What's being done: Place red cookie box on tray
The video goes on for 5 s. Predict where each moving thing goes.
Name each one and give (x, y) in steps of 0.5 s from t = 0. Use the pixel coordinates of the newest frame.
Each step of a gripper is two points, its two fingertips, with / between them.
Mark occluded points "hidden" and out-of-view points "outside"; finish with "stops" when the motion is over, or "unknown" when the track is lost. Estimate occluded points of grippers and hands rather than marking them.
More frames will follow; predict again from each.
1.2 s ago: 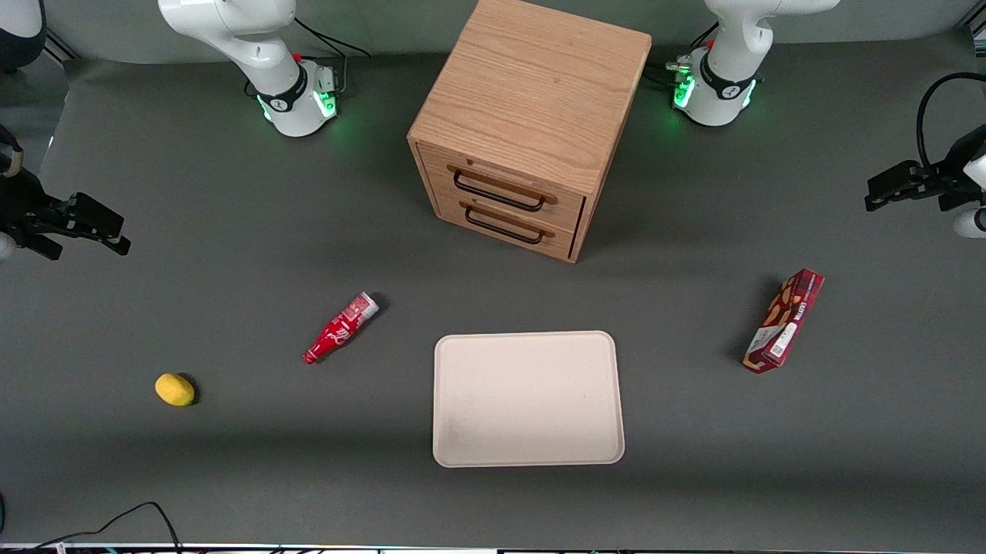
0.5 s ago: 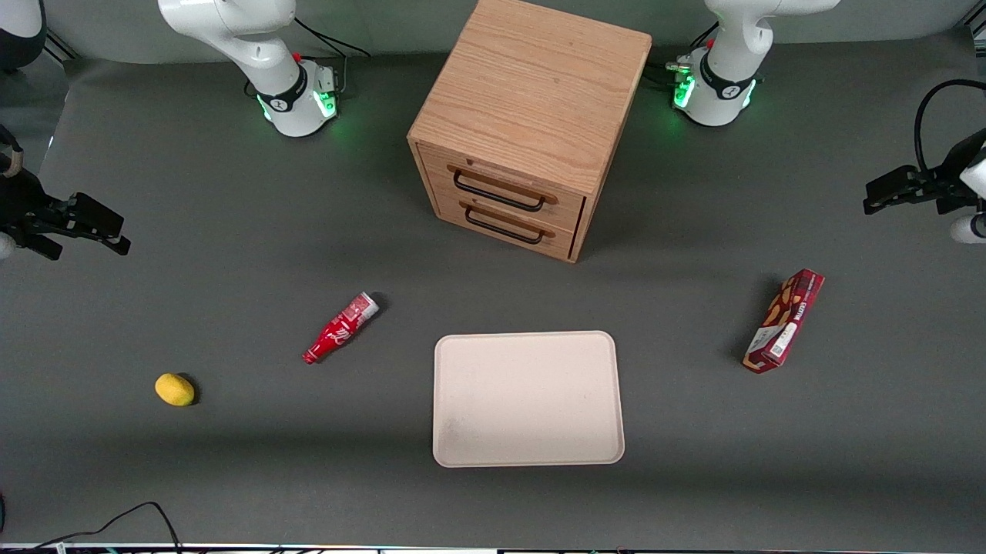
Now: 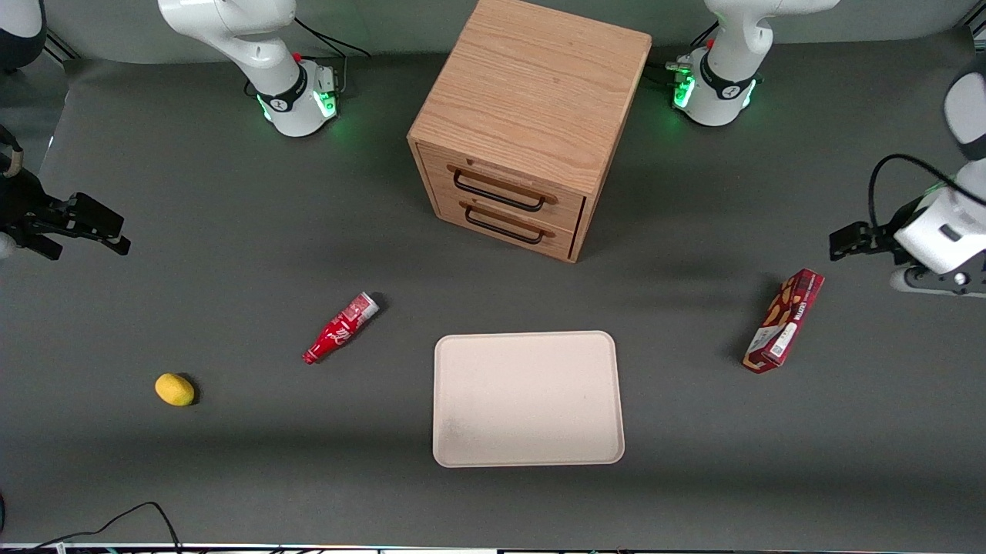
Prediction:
red cookie box: (783, 320) (783, 320) (783, 320) (783, 321) (783, 324) (807, 298) (839, 264) (870, 230) (786, 283) (700, 337) (615, 392)
gripper: (835, 254)/(894, 258) (791, 281)/(842, 289) (771, 305)/(818, 318) (770, 315)/(813, 328) (784, 322)/(794, 325) (795, 319)/(798, 320) (843, 267)/(846, 268) (873, 232)/(877, 233) (732, 282)/(736, 282) (649, 374)/(652, 374) (610, 397)/(613, 397)

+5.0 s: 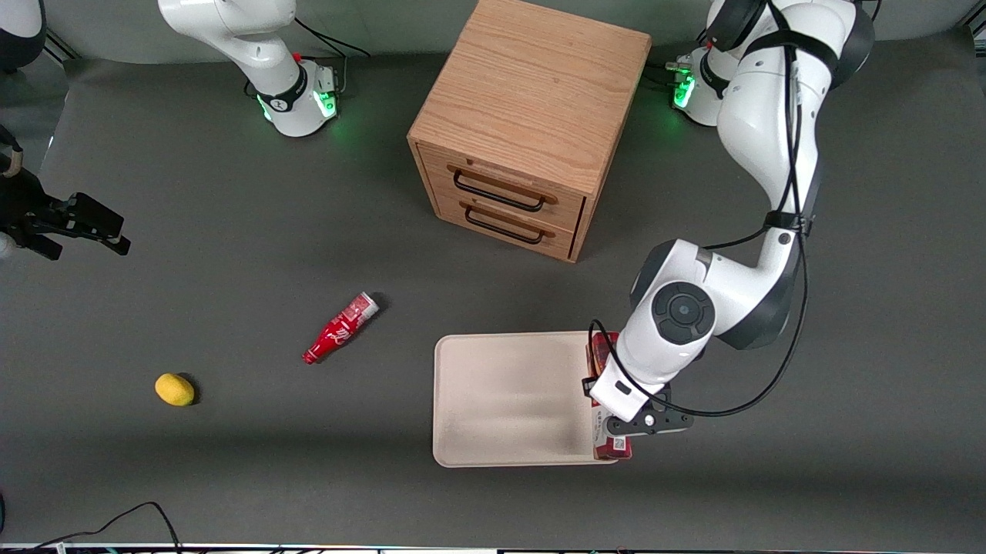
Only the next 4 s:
gripper: (609, 398)/(612, 398) (600, 404)/(603, 403) (590, 406)/(606, 405) (577, 405)/(623, 403) (579, 406)/(626, 403) (620, 378)/(673, 374) (769, 307)/(833, 308) (877, 236)/(945, 234) (909, 202)/(983, 197)

